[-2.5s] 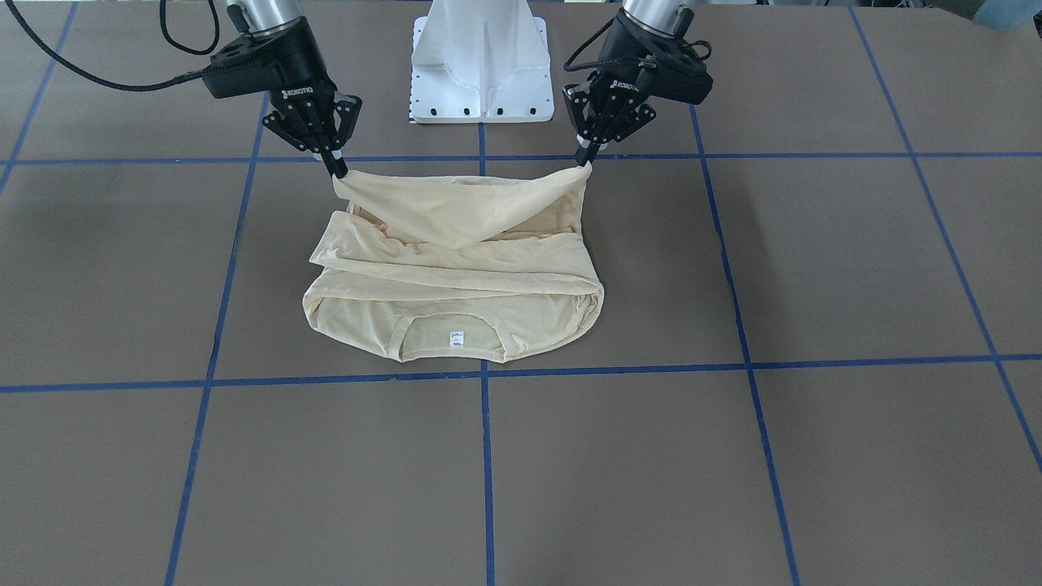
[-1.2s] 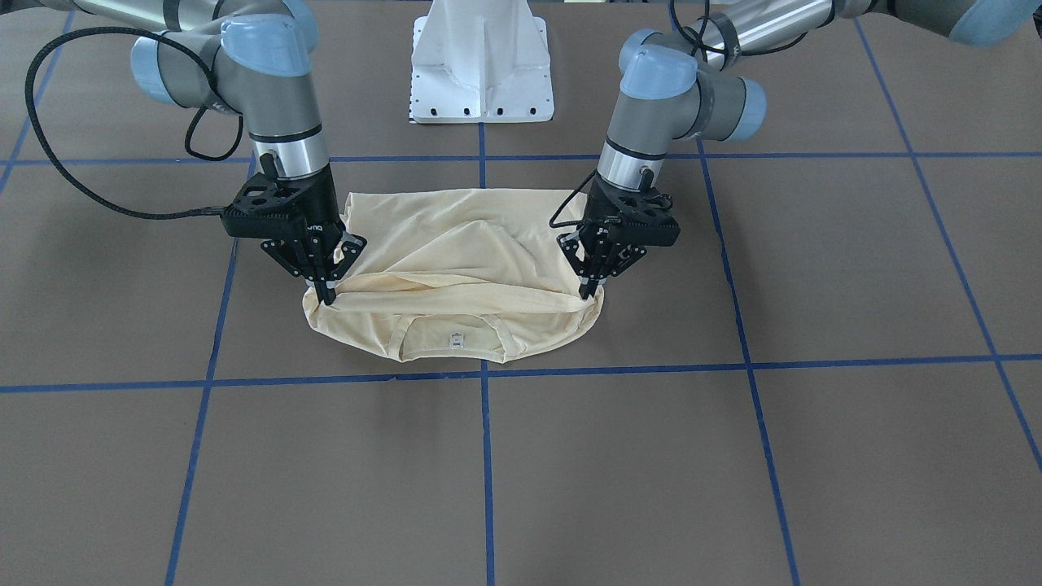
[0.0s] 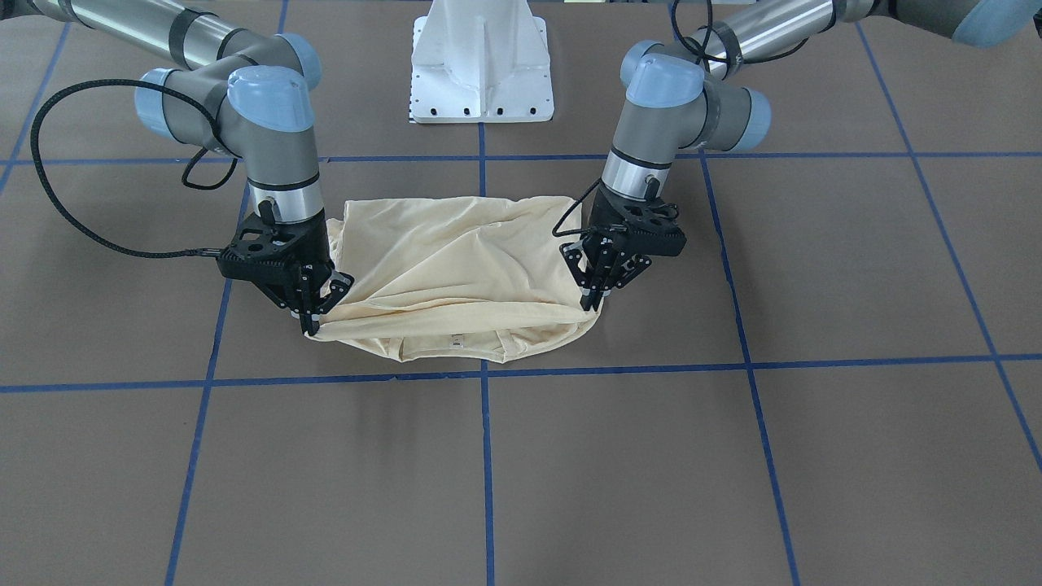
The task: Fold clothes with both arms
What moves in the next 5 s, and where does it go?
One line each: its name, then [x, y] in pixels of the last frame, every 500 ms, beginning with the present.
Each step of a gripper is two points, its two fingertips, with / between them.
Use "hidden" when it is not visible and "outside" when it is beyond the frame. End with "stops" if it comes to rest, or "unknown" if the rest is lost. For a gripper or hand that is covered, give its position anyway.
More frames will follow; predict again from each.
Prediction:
cream T-shirt: [459, 275] [459, 276] [459, 276] [459, 277] [459, 277] [459, 277] [459, 277] [459, 277] [459, 277] [481, 297] [527, 339]
robot's left gripper: [588, 311]/[586, 311] [610, 310]/[578, 306] [641, 277]/[585, 262] [618, 238]/[569, 221] [589, 216]/[554, 203] [585, 216]/[555, 205] [582, 214]/[552, 203] [572, 209]/[552, 202] [558, 202]/[557, 201] [592, 243]/[591, 243] [669, 368]/[668, 367]
robot's right gripper: [313, 331]/[313, 331] [338, 332]/[298, 329] [315, 301]/[249, 303] [300, 292]/[233, 296] stops

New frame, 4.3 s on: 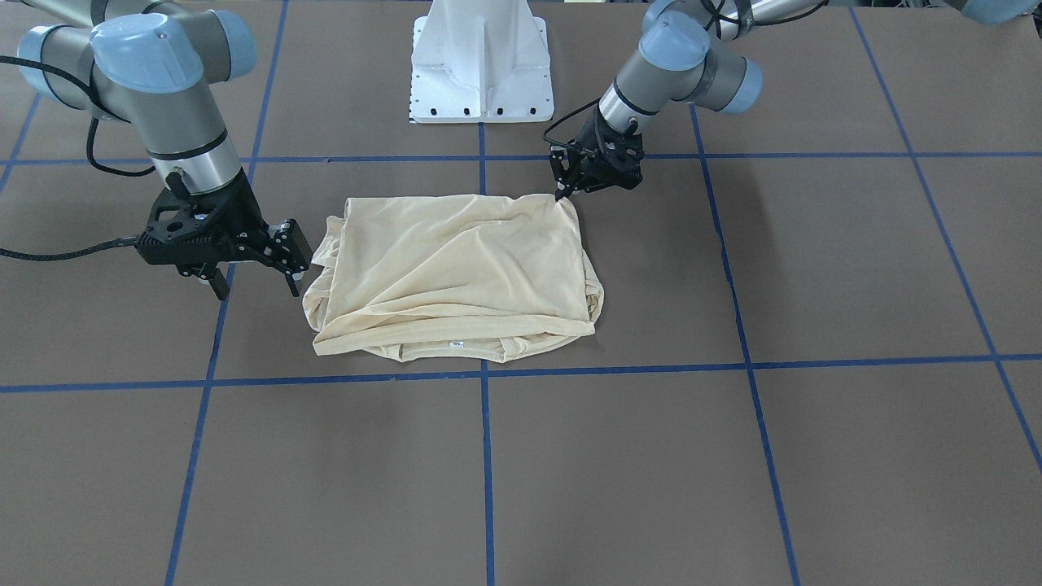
cream T-shirt: [459, 277] [505, 319] [550, 361] [572, 381] [573, 382] [575, 383] [575, 383] [575, 383] [575, 383] [571, 379] [563, 372]
robot's left gripper: [567, 213]/[566, 213] [637, 300]/[636, 300] [680, 441]/[679, 441] [706, 496]/[677, 488] [780, 474]/[713, 450] [789, 464]/[721, 440] stops
robot's right gripper: [299, 292]/[232, 296] [300, 292]/[234, 296] [303, 290]/[236, 294] [316, 289]/[250, 292] [406, 318]/[347, 312] [480, 323]/[430, 312] [493, 317]/[459, 310] [491, 316]/[462, 310] [491, 321]/[464, 315] [487, 319]/[479, 318] [473, 309]/[472, 309]

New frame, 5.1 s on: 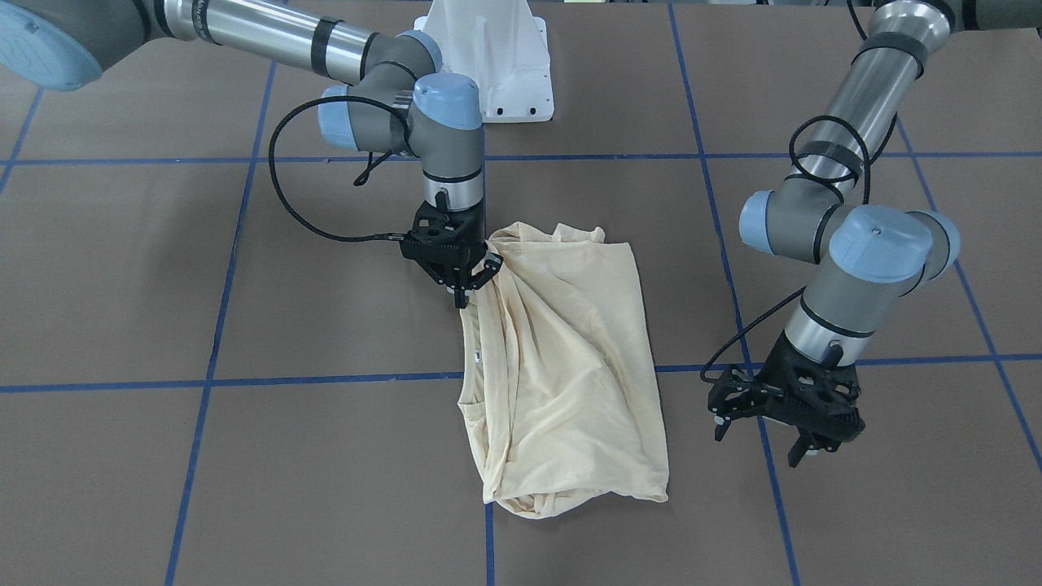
cream T-shirt: [562, 371] [517, 349] [511, 345] [509, 344] [507, 342] [506, 342] [506, 342] [501, 340] [496, 338] stops
robot's left gripper: [786, 463]/[719, 439] [785, 462]/[717, 437] [784, 461]/[717, 436] [784, 461]/[717, 436] [785, 460]/[718, 436] [786, 460]/[719, 436] [786, 460]/[719, 436] [785, 459]/[718, 435] [783, 458]/[717, 435] [756, 427]/[693, 401] [675, 314]/[622, 291]
robot's right gripper: [465, 305]/[464, 305] [411, 282]/[410, 282] [415, 270]/[411, 270] [461, 256]/[417, 256] [470, 250]/[428, 251] [462, 247]/[451, 247] [441, 247]/[441, 247] [389, 239]/[389, 239] [381, 239]/[377, 239] [409, 243]/[364, 244] [409, 243]/[354, 245]

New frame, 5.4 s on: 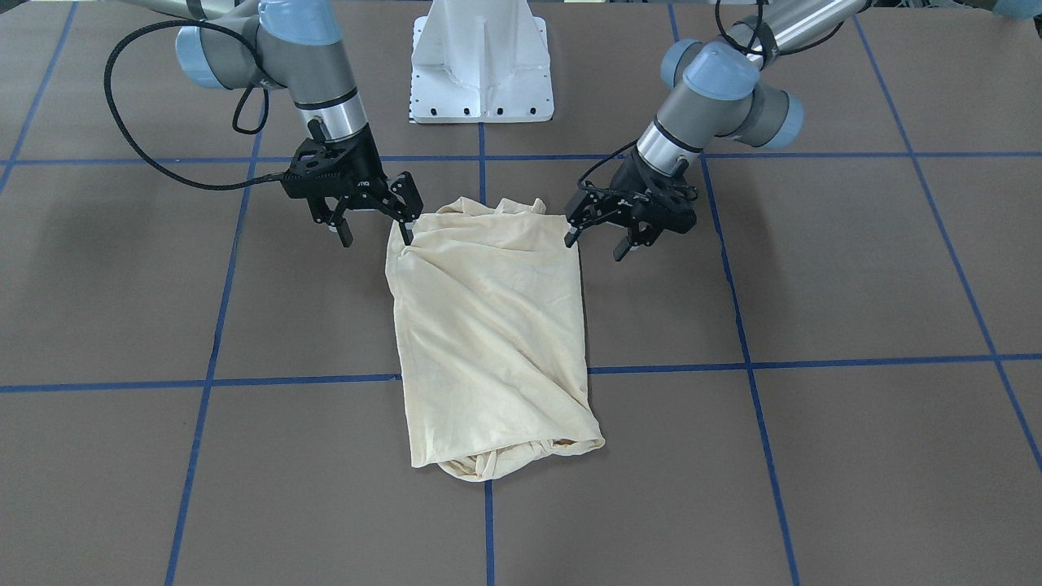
robot's left gripper: [615, 262]/[569, 249] [578, 237]/[544, 232] [570, 232]/[537, 228] [569, 231]/[537, 228] [572, 221]/[539, 219] [567, 217]/[538, 215] [561, 218]/[537, 216] [567, 222]/[539, 219] [577, 230]/[544, 225] stops

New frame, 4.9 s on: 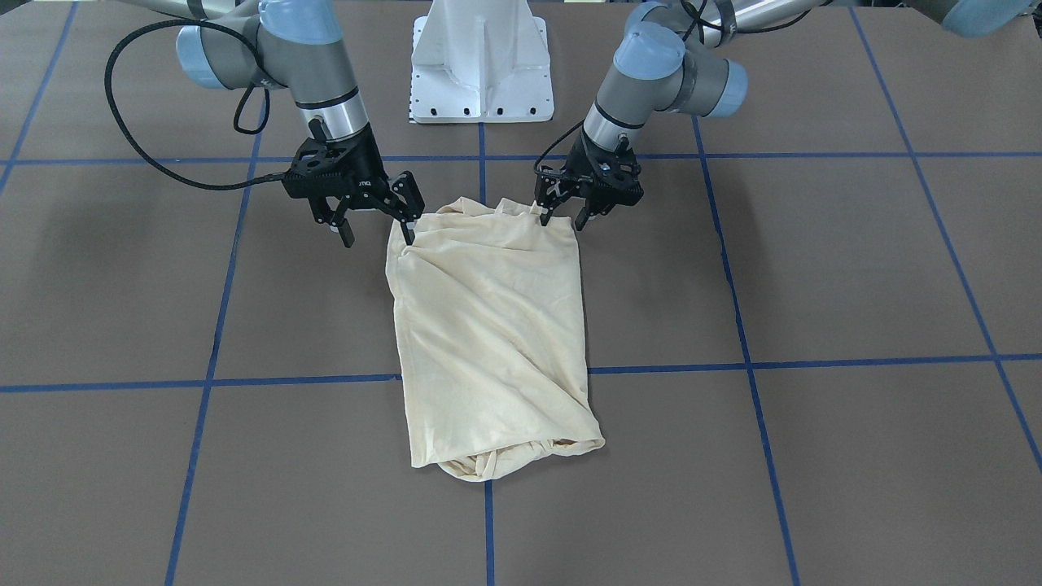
cream T-shirt: [492, 337] [492, 337] [492, 337] [492, 337] [492, 337] [492, 337] [493, 338] [494, 338] [490, 323] [476, 273] [467, 242]
robot's left gripper: [573, 230]/[543, 226] [563, 231]/[550, 229] [559, 228]/[557, 227] [557, 226]/[555, 226] [556, 226]/[554, 225] [555, 225]/[553, 225] [555, 225]/[553, 225] [556, 225]/[554, 225] [553, 222]/[551, 222] [538, 184]/[536, 184] [535, 120]/[533, 120]
robot's right gripper: [409, 243]/[354, 245] [408, 243]/[353, 245] [410, 243]/[355, 245] [427, 246]/[377, 241] [446, 254]/[403, 245] [448, 253]/[408, 243] [452, 258]/[417, 249] [442, 256]/[434, 254] [440, 250]/[438, 249] [440, 189]/[438, 189] [440, 132]/[437, 132]

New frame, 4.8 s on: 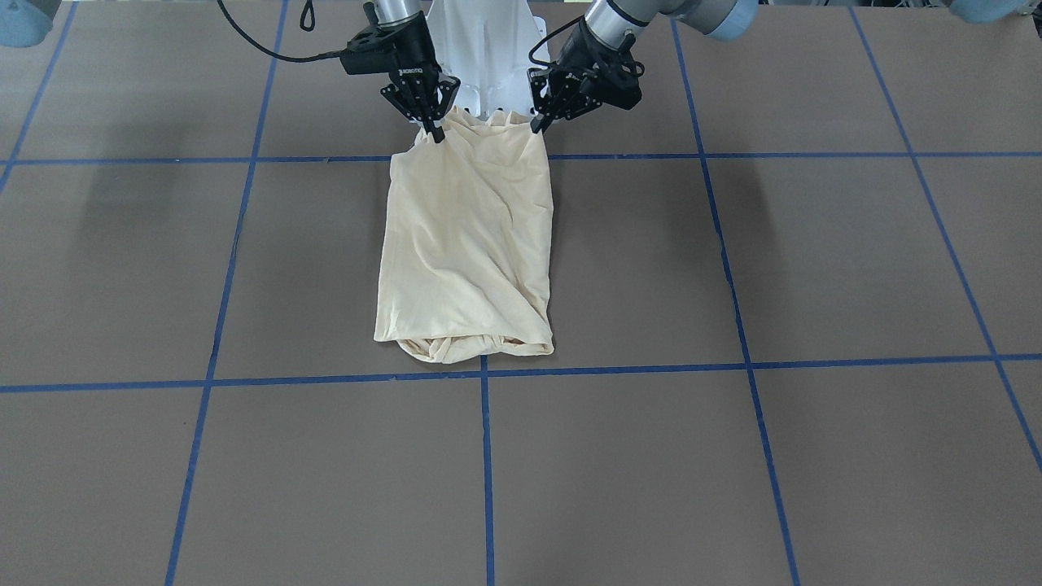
cream T-shirt: [467, 243] [466, 240] [465, 239] [463, 261] [461, 283] [462, 305] [462, 319] stops
robot's left gripper: [534, 135]/[533, 135] [526, 120]/[524, 120] [522, 166]/[520, 165] [537, 209]/[535, 209] [543, 254]/[541, 254] [551, 282]/[549, 282] [553, 289]/[549, 289] [597, 287]/[542, 280] [634, 285]/[574, 271] [635, 283]/[575, 268] [638, 275]/[578, 258]
robot's right gripper: [439, 143]/[436, 143] [437, 139]/[434, 139] [417, 183]/[415, 183] [415, 220]/[412, 220] [415, 259]/[412, 258] [424, 300]/[420, 299] [435, 344]/[430, 342] [471, 358]/[418, 347] [480, 293]/[421, 288] [480, 269]/[450, 267] [483, 316]/[483, 316]

